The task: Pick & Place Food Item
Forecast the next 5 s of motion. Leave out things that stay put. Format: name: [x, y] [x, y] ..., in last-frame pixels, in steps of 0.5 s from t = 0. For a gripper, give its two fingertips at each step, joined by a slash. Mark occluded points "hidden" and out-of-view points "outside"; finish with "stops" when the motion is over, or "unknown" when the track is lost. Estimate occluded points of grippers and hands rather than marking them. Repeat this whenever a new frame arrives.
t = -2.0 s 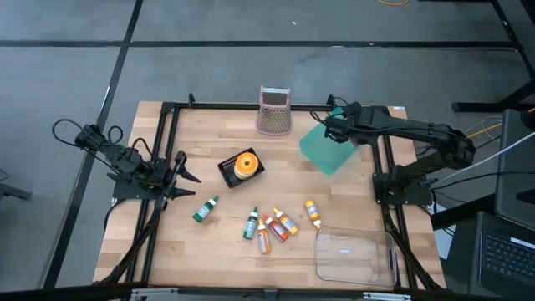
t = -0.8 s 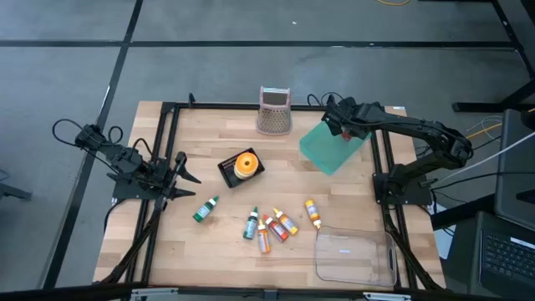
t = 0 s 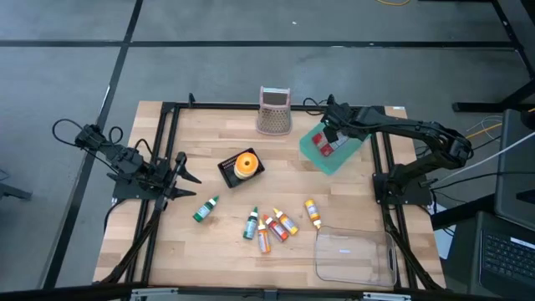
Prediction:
robot's left gripper: [202, 184]/[198, 194] [202, 184]/[198, 194] [202, 184]/[198, 194] [201, 178]/[198, 189] [213, 176]/[213, 186] [215, 184]/[217, 193] [199, 204]/[202, 212] [195, 209]/[199, 217] [199, 212]/[203, 223] [196, 207]/[202, 218] [196, 210]/[200, 219]
robot's right gripper: [347, 124]/[347, 124] [340, 130]/[344, 128] [323, 127]/[334, 122] [269, 142]/[272, 133] [250, 207]/[251, 194] [253, 204]/[253, 191] [256, 200]/[257, 187] stops

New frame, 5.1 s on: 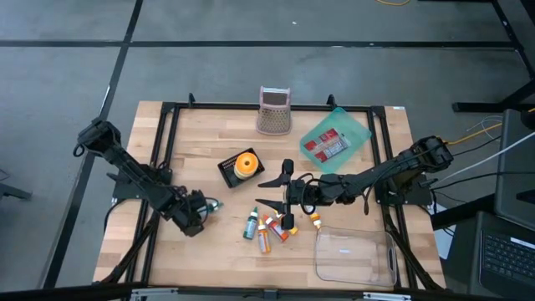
green squeeze bottle: [208, 209] [216, 207] [221, 205] [223, 202] [224, 199] stops
robot's left gripper: [197, 210]/[200, 217] [220, 215]/[220, 222] [222, 194]/[222, 201] [221, 193]/[221, 200] [221, 197]/[220, 204] [221, 197]/[220, 204] [224, 200]/[223, 207] stops
robot's right gripper: [255, 199]/[256, 186] [256, 205]/[255, 192] [254, 206]/[254, 194] [236, 202]/[237, 190] [237, 202]/[239, 191] [236, 202]/[238, 191] [236, 204]/[237, 192] [235, 206]/[236, 195] [235, 205]/[236, 196] stops

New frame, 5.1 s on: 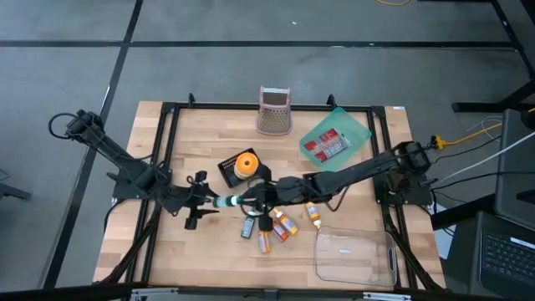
green squeeze bottle: [227, 201] [266, 204] [303, 212] [332, 237] [356, 252] [374, 254] [375, 251] [373, 247] [370, 245] [367, 243] [366, 242]
robot's right gripper: [238, 199]/[238, 196] [273, 192]/[273, 190] [312, 211]/[313, 209] [331, 233]/[332, 231] [343, 242]/[345, 240] [372, 257]/[374, 256] [377, 250]/[379, 249] [374, 243]/[376, 242] [362, 245]/[363, 243] stops

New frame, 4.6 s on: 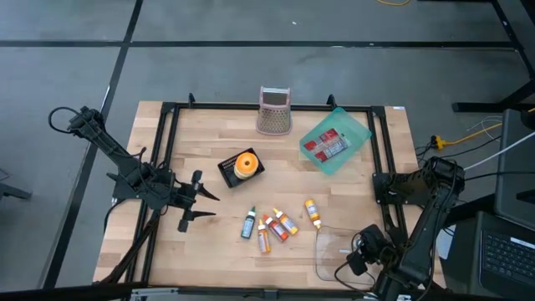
robot's left gripper: [220, 201]/[217, 214] [220, 201]/[217, 214] [220, 201]/[217, 214] [221, 199]/[218, 212] [220, 200]/[218, 212] [223, 202]/[226, 212] [235, 204]/[240, 212] [246, 214]/[253, 222] [246, 225]/[255, 231] [240, 236]/[250, 241] [243, 233]/[253, 237]
robot's right gripper: [362, 244]/[364, 243] [359, 248]/[366, 243] [361, 246]/[370, 240] [361, 241]/[370, 236] [333, 205]/[340, 198] [302, 174]/[310, 166] [300, 167]/[308, 158] [301, 160]/[308, 151] [301, 169]/[306, 159] [300, 173]/[305, 163] [299, 174]/[304, 164]

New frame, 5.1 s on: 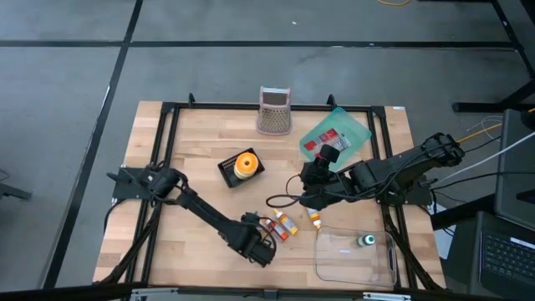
dark teal squeeze bottle: [250, 225] [258, 227] [250, 232] [242, 237] [234, 242] [242, 248] [246, 253] stops
robot's left gripper: [244, 233]/[252, 237] [251, 232]/[255, 237] [243, 240]/[246, 247] [230, 235]/[233, 242] [230, 240]/[233, 246] [242, 245]/[244, 252] [239, 252]/[241, 259] stops
robot's right gripper: [299, 175]/[304, 164] [289, 187]/[291, 176] [261, 234]/[260, 221] [251, 244]/[249, 231] [255, 251]/[253, 238] [255, 251]/[252, 238] [256, 254]/[253, 241] [257, 255]/[253, 243] [257, 257]/[253, 244] stops

